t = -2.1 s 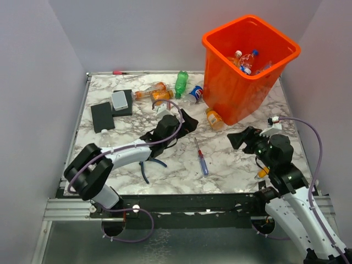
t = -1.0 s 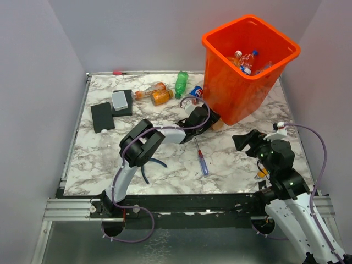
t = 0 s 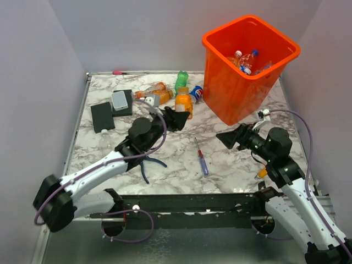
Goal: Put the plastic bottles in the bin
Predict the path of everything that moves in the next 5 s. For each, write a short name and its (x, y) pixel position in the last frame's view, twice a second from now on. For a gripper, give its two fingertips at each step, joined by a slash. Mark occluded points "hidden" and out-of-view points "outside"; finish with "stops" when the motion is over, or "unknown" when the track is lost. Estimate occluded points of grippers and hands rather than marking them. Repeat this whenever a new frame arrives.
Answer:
orange juice bottle: (184, 103) (179, 113) (175, 123) (172, 132) (176, 136) (177, 138) (183, 140) (187, 141) (192, 126) (248, 58) (263, 50)
robot's left gripper: (180, 110)/(189, 112) (162, 131)/(171, 138) (165, 132)/(174, 140) (167, 132)/(175, 140) (164, 129)/(179, 143) (177, 132)/(186, 142) (182, 133)/(188, 142) (191, 135)/(192, 146) (191, 133)/(192, 148) (148, 114)/(166, 123) (132, 123)/(153, 128)
robot's right gripper: (218, 134)/(228, 133) (191, 120)/(199, 113) (170, 116)/(180, 112) (170, 119)/(179, 115) (174, 121)/(179, 119) (176, 126)/(181, 124) (179, 126)/(190, 120) (180, 131)/(185, 121) (181, 130)/(183, 125) (240, 46)/(252, 46) (291, 19)/(300, 24)

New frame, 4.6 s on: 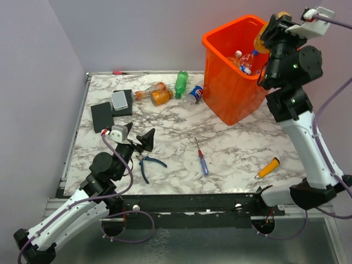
orange juice bottle: (268, 34) (261, 56) (255, 64) (254, 64) stops
clear plastic bottle: (107, 149) (107, 149) (107, 149) (107, 149) (107, 149) (107, 149) (107, 149) (108, 149) (108, 150) hidden (158, 116)
robot's left gripper: (134, 122)/(154, 128) (133, 124)/(153, 129) (133, 124)/(153, 129) (134, 125)/(154, 129) (135, 125)/(155, 130) (140, 121)/(160, 122) (97, 136)/(113, 125) (97, 153)/(113, 144) (104, 154)/(116, 147) (115, 130)/(123, 126) (163, 121)/(169, 124)
robot's right gripper: (275, 15)/(287, 19) (280, 29)/(289, 33) (264, 47)/(272, 51) (256, 39)/(270, 48) (235, 24)/(253, 27) (194, 130)/(205, 126) (197, 144)/(206, 141) (196, 145)/(205, 142) (196, 145)/(205, 142) (194, 140)/(204, 137) (193, 129)/(202, 124)

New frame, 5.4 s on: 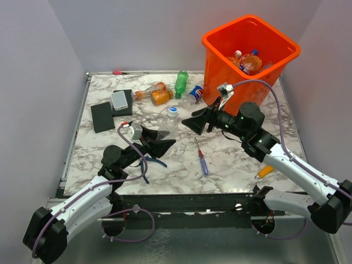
clear plastic bottle: (168, 129) (169, 130) (167, 131) (168, 131) (169, 131) (169, 131) (170, 131) (170, 131) (171, 131) (189, 116) (234, 77)
robot's left gripper: (170, 132)/(175, 138) (172, 132)/(177, 139) (172, 131)/(176, 138) (173, 132)/(177, 139) (174, 133)/(178, 140) (174, 133)/(179, 140) (175, 135)/(179, 141) (175, 135)/(179, 141) (175, 134)/(179, 141) (169, 129)/(180, 143) (146, 119)/(163, 125)
robot's right gripper: (183, 121)/(191, 114) (177, 111)/(186, 103) (166, 108)/(176, 99) (166, 109)/(174, 102) (171, 112)/(181, 103) (168, 121)/(175, 107) (163, 117)/(171, 108) (166, 117)/(178, 108) (167, 121)/(175, 115) (174, 117)/(178, 114) (265, 48)/(274, 49)

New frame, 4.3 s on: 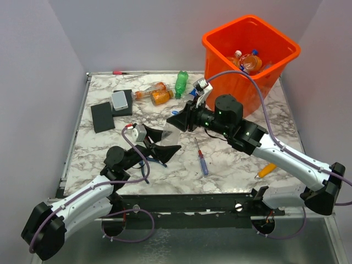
clear plastic bottle: (171, 132) (216, 93) (261, 53) (269, 41) (252, 47) (237, 51) (235, 50) (232, 50) stops
robot's left gripper: (172, 132)/(180, 144) (154, 120)/(169, 130) (144, 120)/(162, 125) (139, 120)/(158, 124) (140, 120)/(159, 124) (142, 121)/(160, 125) (143, 121)/(161, 125) (143, 121)/(162, 125) (143, 121)/(162, 126) (141, 119)/(160, 121) (157, 105)/(176, 108)
robot's right gripper: (168, 119)/(172, 116) (217, 76)/(223, 74) outside/(311, 3) (274, 38)/(280, 41) (251, 35)/(257, 37) (235, 42)/(240, 43) (226, 47)/(239, 49) (233, 31)/(249, 34) (229, 43)/(243, 46) (191, 99)/(202, 89) (199, 137)/(209, 131)

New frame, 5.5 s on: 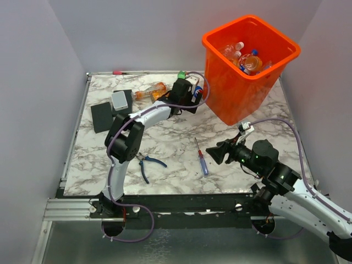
Pepsi bottle: (194, 95) (195, 95) (193, 95) (184, 96) (165, 98) (162, 106) (169, 107) (176, 109) (178, 110) (177, 110) (169, 113)
robot's left gripper: (179, 99)/(194, 105) (184, 97)/(197, 104) (186, 101)/(195, 106) (174, 106)/(184, 109) (157, 119)/(167, 122) (157, 128)/(163, 133) (161, 130)/(166, 136) (162, 127)/(173, 138) (175, 126)/(184, 139) (182, 126)/(187, 134) (174, 128)/(180, 135)
robot's right gripper: (207, 148)/(216, 143) (209, 148)/(219, 143) (210, 147)/(220, 143) (210, 146)/(220, 142) (189, 128)/(201, 124) (168, 115)/(176, 110) (159, 112)/(167, 109) (167, 117)/(173, 112) (169, 120)/(173, 114) (168, 120)/(175, 112) (181, 103)/(194, 90)

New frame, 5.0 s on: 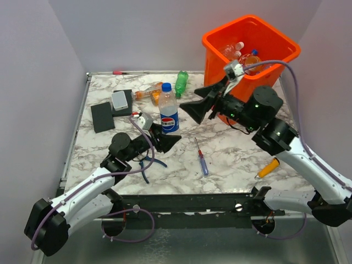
orange juice bottle: (253, 64) (253, 64) (253, 64) (253, 64) (253, 64) (253, 64) (251, 63) (249, 61) (245, 54) stops
Pepsi bottle: (169, 113) (168, 113) (167, 113) (195, 96) (242, 67) (281, 44) hidden hidden (261, 52) (259, 58) (257, 66)
robot's left gripper: (174, 128)/(181, 135) (173, 126)/(179, 133) (173, 127)/(180, 134) (173, 127)/(179, 134) (166, 123)/(180, 134) (157, 118)/(173, 126) (154, 120)/(171, 127) (153, 119)/(170, 127) (154, 120)/(171, 128) stops
robot's right gripper: (180, 104)/(194, 91) (163, 82)/(179, 73) (157, 91)/(170, 81) (157, 90)/(164, 85) (175, 74)/(180, 70) (309, 5)/(320, 8) (284, 21)/(291, 23) (280, 34)/(287, 37) (273, 33)/(280, 36) (267, 44)/(276, 47) (256, 51)/(269, 55)

